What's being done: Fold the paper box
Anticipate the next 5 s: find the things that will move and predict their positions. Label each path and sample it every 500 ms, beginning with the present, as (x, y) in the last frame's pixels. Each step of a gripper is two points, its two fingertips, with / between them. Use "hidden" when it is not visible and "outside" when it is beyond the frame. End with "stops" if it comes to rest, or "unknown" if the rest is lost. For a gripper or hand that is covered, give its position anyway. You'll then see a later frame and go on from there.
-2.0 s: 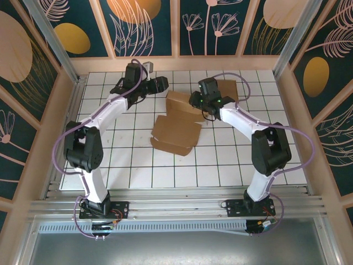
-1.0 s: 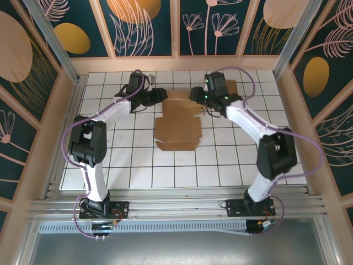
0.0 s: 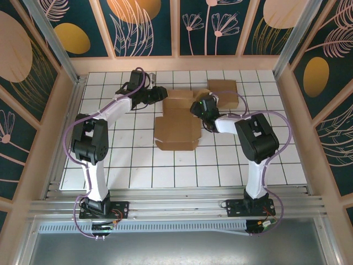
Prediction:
robot's left gripper: (162, 97)/(167, 95) (162, 97)/(167, 95) (162, 97)/(167, 95) (162, 97)/(167, 95) (162, 97)/(167, 95) (163, 97)/(167, 95) (164, 97)/(167, 95) (164, 97)/(168, 95) (165, 97)/(168, 95) (163, 100)/(170, 98) (159, 104)/(163, 103)
robot's right gripper: (195, 106)/(205, 111) (192, 106)/(197, 108) (185, 107)/(189, 110) (192, 112)/(201, 114) (203, 104)/(216, 104) (202, 106)/(205, 106) (199, 104)/(202, 105) (189, 107)/(192, 109) (185, 107)/(192, 109) (199, 109)/(202, 109) (202, 103)/(202, 103)

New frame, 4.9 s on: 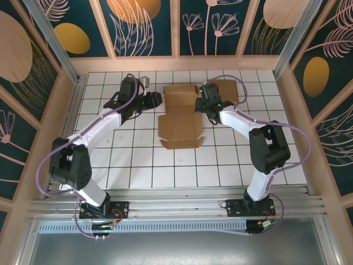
robot's left gripper: (155, 100)/(161, 99) (190, 125)/(190, 125) (195, 131)/(195, 131) (194, 132)/(194, 132) (191, 123)/(193, 122) (155, 79)/(162, 75) (163, 93)/(170, 90) (167, 96)/(171, 93) stops
robot's right gripper: (202, 103)/(202, 103) (201, 105)/(202, 105) (200, 106)/(201, 106) (196, 106)/(198, 106) (197, 114)/(199, 115) (196, 114)/(198, 114) (196, 113)/(197, 113) (187, 110)/(192, 111) (188, 111)/(197, 110) (201, 115)/(213, 108) (190, 103)/(197, 97)

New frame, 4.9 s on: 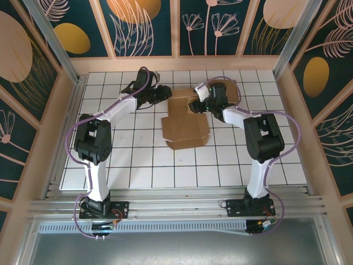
brown cardboard box: (186, 119) (187, 118) (187, 117) (194, 120) (206, 113) (190, 119) (186, 121) (183, 119) (180, 117) (177, 115) (175, 112)
robot's left gripper: (166, 96)/(171, 94) (165, 97)/(170, 94) (165, 97)/(171, 94) (156, 92)/(165, 88) (114, 84)/(132, 84) (113, 95)/(132, 95) (142, 97)/(156, 102) (150, 111)/(162, 111) (142, 101)/(155, 100) (144, 103)/(154, 101) (150, 106)/(155, 104)
robot's right gripper: (190, 103)/(199, 97) (195, 97)/(195, 97) (193, 101)/(197, 98) (197, 101)/(198, 101) (198, 91)/(198, 90) (179, 122)/(176, 117) (188, 112)/(201, 108) (195, 134)/(203, 137) (189, 123)/(195, 124) (200, 81)/(210, 82) (189, 94)/(194, 94)

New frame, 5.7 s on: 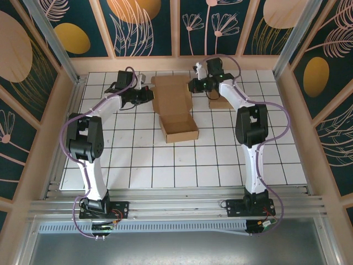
brown cardboard box: (174, 108) (176, 108) (177, 109) (179, 109) (178, 110) (176, 112) (174, 113) (174, 114) (173, 116) stops
robot's left gripper: (153, 97)/(153, 97) (153, 96)/(153, 96) (159, 97)/(159, 97) (161, 97)/(161, 97) (157, 95)/(161, 99) (139, 90)/(141, 90) (152, 100)/(152, 100) (160, 105)/(160, 105) (154, 113)/(155, 112) (149, 117)/(154, 120) (150, 105)/(155, 108)
robot's right gripper: (188, 88)/(188, 88) (182, 95)/(184, 94) (180, 93)/(198, 81) (181, 90)/(187, 75) (181, 92)/(182, 89) (182, 90)/(182, 89) (179, 92)/(179, 91) (179, 92)/(179, 91) (176, 104)/(176, 103) (175, 100)/(175, 99) (175, 99)/(175, 98)

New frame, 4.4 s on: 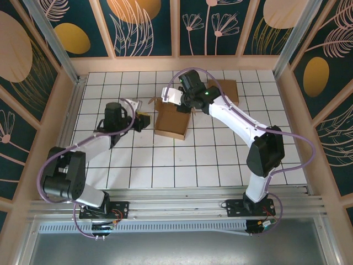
brown cardboard box: (173, 117) (170, 118) (170, 118) (169, 118) (168, 118) (167, 117) (167, 116) (171, 114) (175, 116) (177, 120) (179, 124)
robot's left gripper: (148, 115)/(151, 117) (150, 106)/(155, 109) (142, 98)/(154, 105) (152, 99)/(153, 100) (153, 100)/(153, 100) (153, 98)/(153, 98) (152, 98)/(152, 98) (153, 98)/(153, 98) (160, 99)/(160, 99) (161, 104)/(161, 104) (163, 115)/(163, 115)
robot's right gripper: (176, 102)/(176, 101) (175, 99)/(175, 98) (174, 99)/(174, 97) (174, 98)/(174, 97) (181, 106)/(194, 89) (188, 110)/(200, 106) (186, 109)/(190, 106) (190, 104)/(190, 104) (192, 101)/(193, 101) (192, 106)/(193, 106) (193, 121)/(194, 121)

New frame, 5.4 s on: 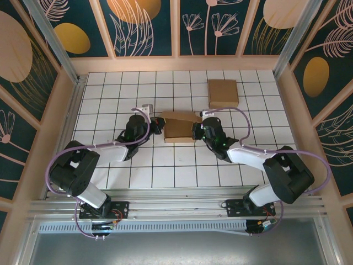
brown cardboard box: (180, 126) (180, 127) (180, 127) (180, 127) (180, 129) (180, 131) (180, 132) (183, 131) (186, 129) stops
robot's left gripper: (164, 118)/(164, 118) (162, 137)/(165, 137) (153, 136)/(157, 136) (159, 117)/(164, 115) (163, 138)/(165, 137) (151, 128)/(160, 126) (158, 133)/(168, 130) (167, 132)/(175, 126) (167, 131)/(174, 125) (172, 132)/(180, 126) (176, 128)/(180, 123)
robot's right gripper: (195, 124)/(196, 124) (193, 131)/(201, 130) (195, 134)/(206, 131) (198, 115)/(206, 117) (197, 139)/(202, 140) (191, 123)/(202, 124) (192, 129)/(196, 130) (196, 129)/(199, 131) (201, 128)/(203, 129) (201, 128)/(203, 129) (202, 128)/(207, 133)

